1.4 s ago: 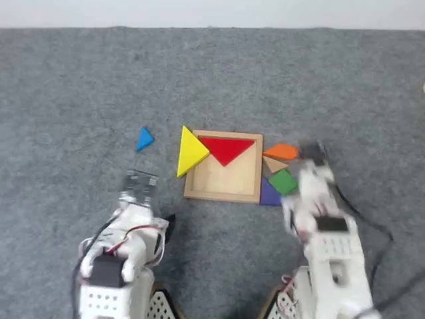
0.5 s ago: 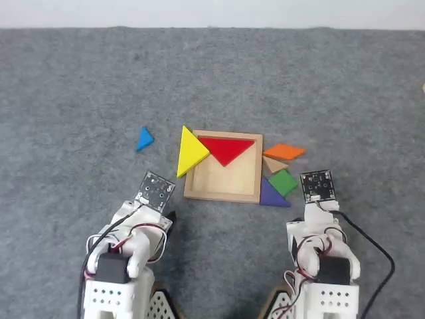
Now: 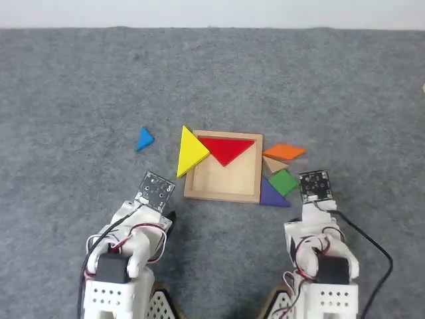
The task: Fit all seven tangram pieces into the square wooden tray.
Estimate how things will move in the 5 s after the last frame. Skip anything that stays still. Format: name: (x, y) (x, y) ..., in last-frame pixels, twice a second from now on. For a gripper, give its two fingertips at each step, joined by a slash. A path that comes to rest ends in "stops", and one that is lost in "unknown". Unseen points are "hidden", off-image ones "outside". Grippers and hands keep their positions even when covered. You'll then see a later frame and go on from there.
yellow large triangle: (191, 152) (191, 152) (191, 152) (191, 152) (190, 152) (194, 152) (198, 150) (187, 148) (177, 146) (170, 142) (168, 142)
left gripper: (153, 205)/(175, 212) (161, 185)/(184, 192) (169, 165)/(193, 172) (177, 146)/(202, 152) (177, 154)/(204, 163) (182, 161)/(209, 172) (185, 161)/(212, 173) (171, 150)/(198, 159) (165, 138)/(195, 146) (155, 135)/(184, 140) (152, 135)/(186, 140)
right gripper: (303, 214)/(312, 213) (307, 214)/(316, 212) (310, 213)/(320, 212) (314, 213)/(323, 211) stops

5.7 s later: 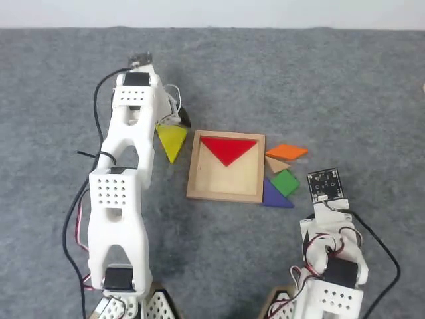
yellow large triangle: (170, 137) (177, 139) (173, 144) (154, 156) (149, 161) stops
blue small triangle: hidden (142, 141) (142, 141) (131, 140) hidden hidden hidden hidden hidden (132, 146) hidden
left gripper: (152, 128)/(190, 128) (163, 128)/(199, 130) (164, 135)/(193, 143) (145, 144)/(171, 156) (128, 147)/(146, 156) (131, 153)/(149, 161) (140, 153)/(165, 166) (137, 151)/(170, 165) (136, 146)/(175, 156) (135, 146)/(177, 150) (133, 152)/(171, 156)

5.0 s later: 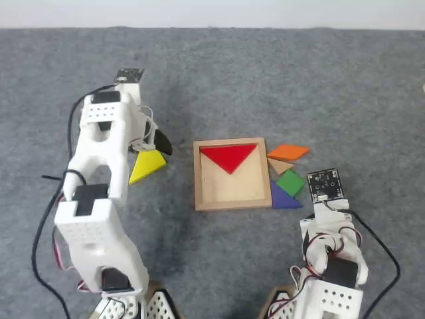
yellow large triangle: (147, 160) (147, 160) (145, 161) (145, 161) (152, 161) (158, 159) (163, 158) (163, 159) (155, 163) (153, 164) (150, 164)
left gripper: (133, 152)/(171, 156) (133, 156)/(171, 163) (133, 159)/(170, 169) (135, 158)/(167, 169) (141, 158)/(175, 170) (147, 157)/(183, 166) (152, 156)/(191, 161) (152, 155)/(190, 159) (145, 152)/(175, 161) (144, 155)/(174, 166) (143, 158)/(174, 172)

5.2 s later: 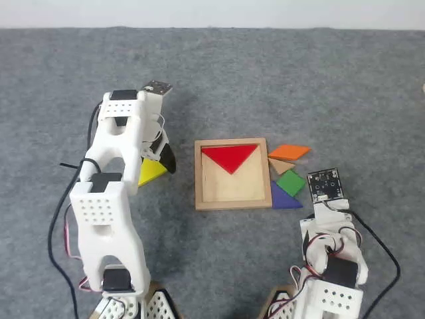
yellow large triangle: (149, 165) (150, 169) (152, 169) (154, 169) (156, 168) (158, 164) (155, 165) (152, 166) (163, 161) (178, 155) (173, 146)
left gripper: (142, 159)/(173, 174) (143, 161)/(171, 175) (144, 163)/(177, 179) (145, 164)/(181, 180) (147, 162)/(180, 177) (148, 156)/(171, 167) (146, 158)/(174, 174) (144, 161)/(176, 180) (151, 163)/(177, 180) (161, 165)/(177, 179) (161, 151)/(184, 166)

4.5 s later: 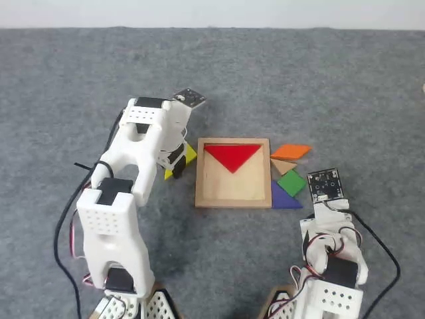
yellow large triangle: (178, 155) (173, 146) (168, 137) (168, 134) (169, 132) (170, 131) (173, 129) (183, 121) (182, 118) (182, 118) (163, 137)
blue small triangle: hidden hidden hidden hidden hidden (135, 141) (135, 141) hidden hidden hidden (123, 142)
left gripper: (161, 165)/(177, 179) (161, 151)/(184, 166) (161, 137)/(192, 154) (161, 133)/(193, 149) (160, 131)/(192, 146) (160, 130)/(191, 145) (163, 132)/(191, 148) (168, 129)/(184, 141) (168, 123)/(196, 131) (169, 119)/(207, 123) (184, 121)/(201, 126)

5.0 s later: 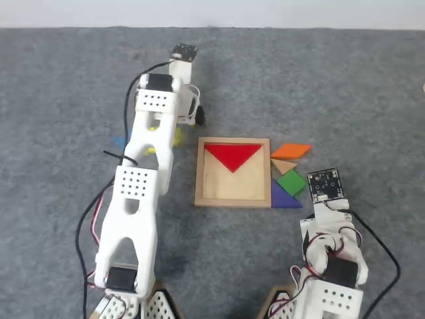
yellow large triangle: (163, 137) (143, 145) (143, 145) (143, 146) (143, 149) (133, 163) (132, 169) (134, 171) (126, 175) stops
blue small triangle: (123, 142) hidden hidden (122, 146) (121, 146) (115, 150) hidden hidden (106, 146) (109, 147) (110, 147)
left gripper: (184, 121)/(201, 126) (160, 128)/(175, 132) (143, 128)/(165, 130) (133, 129)/(160, 129) (146, 133)/(172, 137) (140, 158)/(166, 171) (136, 176)/(161, 190) (146, 161)/(171, 173) (147, 193)/(167, 209) (124, 188)/(149, 194) (112, 181)/(144, 178)

